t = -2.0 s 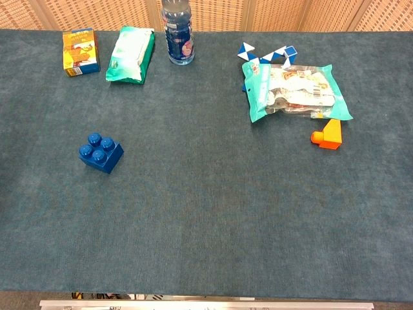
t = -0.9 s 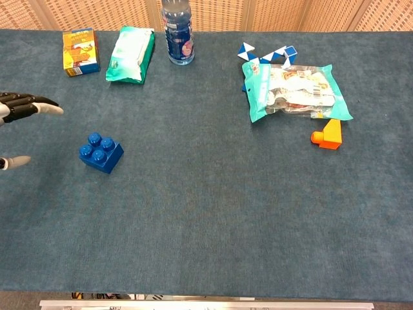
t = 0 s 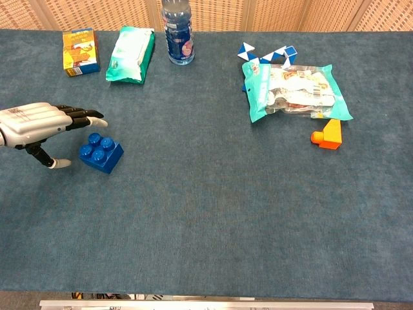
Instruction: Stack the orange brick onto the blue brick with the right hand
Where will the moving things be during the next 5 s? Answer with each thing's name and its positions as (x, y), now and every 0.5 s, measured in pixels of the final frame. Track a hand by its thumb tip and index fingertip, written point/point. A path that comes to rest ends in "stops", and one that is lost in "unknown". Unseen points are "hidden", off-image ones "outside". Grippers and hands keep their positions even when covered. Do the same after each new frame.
blue brick: (101, 153) (101, 155) (115, 150) (154, 145) (179, 148) (190, 149) stops
left robot hand: (69, 163)/(106, 124) (81, 163)/(106, 136) (96, 160)/(119, 131) (134, 154)/(157, 125) (160, 156)/(183, 128) (172, 156)/(194, 130) (156, 150)/(186, 111) (79, 121)/(101, 70) (17, 138)/(33, 81) (10, 141)/(23, 82) (7, 141)/(21, 81)
right robot hand: outside outside outside outside outside outside outside (412, 118)/(390, 63) (365, 142)/(334, 89) (353, 147)/(323, 99) (348, 145)/(319, 101)

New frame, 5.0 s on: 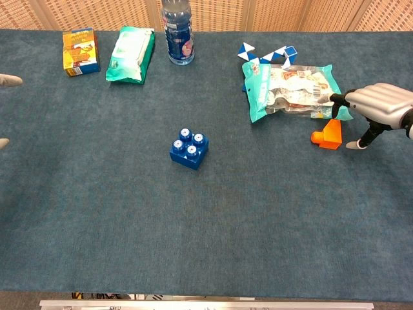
orange brick: (329, 136) (328, 141) (330, 145) (321, 150) (299, 160) (277, 163) stops
left robot hand: (7, 141)/(21, 81) (6, 142)/(21, 81) (11, 145)/(27, 84) (14, 144)/(30, 83) (8, 143)/(23, 82) (3, 142)/(18, 79) (4, 143)/(18, 79) (4, 143)/(18, 79) (4, 144)/(19, 80) (2, 146)/(17, 82) (0, 147)/(14, 83)
right robot hand: (348, 145)/(319, 101) (348, 154)/(318, 108) (360, 163)/(330, 116) (358, 175)/(324, 128) (335, 191)/(295, 145) (316, 191)/(277, 148) (317, 169)/(288, 136) (304, 165)/(282, 140) (299, 165)/(282, 146) (294, 165)/(279, 148) (288, 165)/(274, 149)

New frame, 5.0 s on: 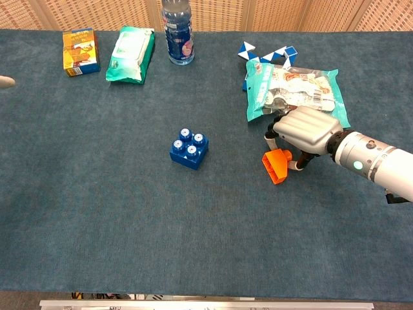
orange brick: (277, 165) (280, 158) (283, 140) (275, 134) (265, 134) (257, 140) (256, 142) (256, 142) (256, 142) (256, 142) (250, 145)
left robot hand: (0, 147)/(14, 83) (0, 147)/(12, 81) (0, 149)/(15, 85) (0, 150)/(12, 86) (0, 153)/(8, 90) (0, 156)/(5, 93) (0, 156)/(3, 92) (0, 161)/(12, 98) (0, 163)/(18, 101) (0, 165)/(18, 103) (0, 165)/(14, 103)
right robot hand: (288, 165)/(274, 149) (292, 156)/(277, 142) (294, 134)/(274, 126) (286, 129)/(265, 121) (275, 130)/(253, 124) (267, 136)/(240, 132) (268, 132)/(221, 123) (297, 137)/(248, 108) (294, 148)/(247, 110) (285, 155)/(242, 120) (268, 170)/(224, 136)

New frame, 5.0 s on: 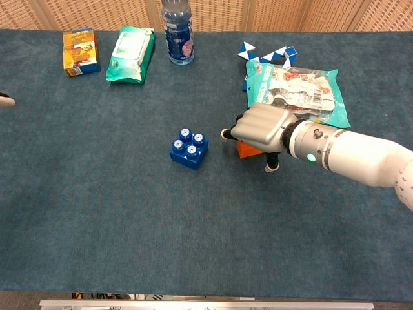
orange brick: (250, 145) (250, 149) (250, 149) (250, 149) (250, 146) (230, 133) (209, 135) (197, 141) (194, 138) (194, 141) (194, 142)
left robot hand: (0, 165)/(14, 103) (0, 166)/(12, 104) (0, 166)/(10, 104) (0, 167)/(9, 105) (0, 167)/(9, 105) (0, 165)/(7, 103) (0, 160)/(3, 98) outside outside outside outside
right robot hand: (268, 170)/(224, 136) (272, 166)/(226, 136) (267, 158)/(236, 135) (262, 158)/(239, 140) (259, 151)/(241, 138) (239, 138)/(221, 126) (219, 138)/(199, 129) (207, 143)/(187, 135) (204, 139)/(183, 133) (204, 142)/(183, 138) (204, 142)/(183, 139)

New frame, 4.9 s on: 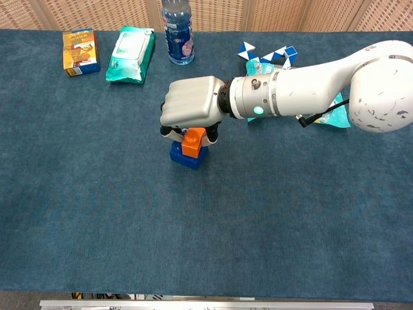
right robot hand: (204, 142)/(183, 139) (204, 143)/(184, 140) (205, 144)/(184, 141) (205, 147)/(184, 143) (201, 142)/(177, 139) (201, 141)/(174, 139) (202, 143)/(178, 140) (204, 145)/(182, 142) (204, 146)/(183, 143) (212, 138)/(154, 121) (265, 91)/(227, 62)

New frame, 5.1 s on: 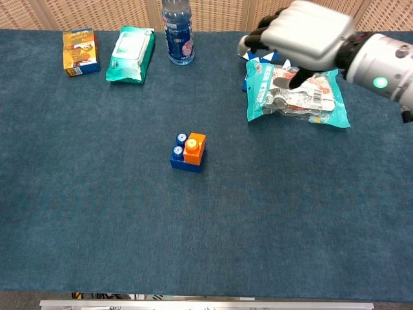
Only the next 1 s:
right robot hand: (276, 82)/(241, 50) (403, 83)/(394, 53) outside

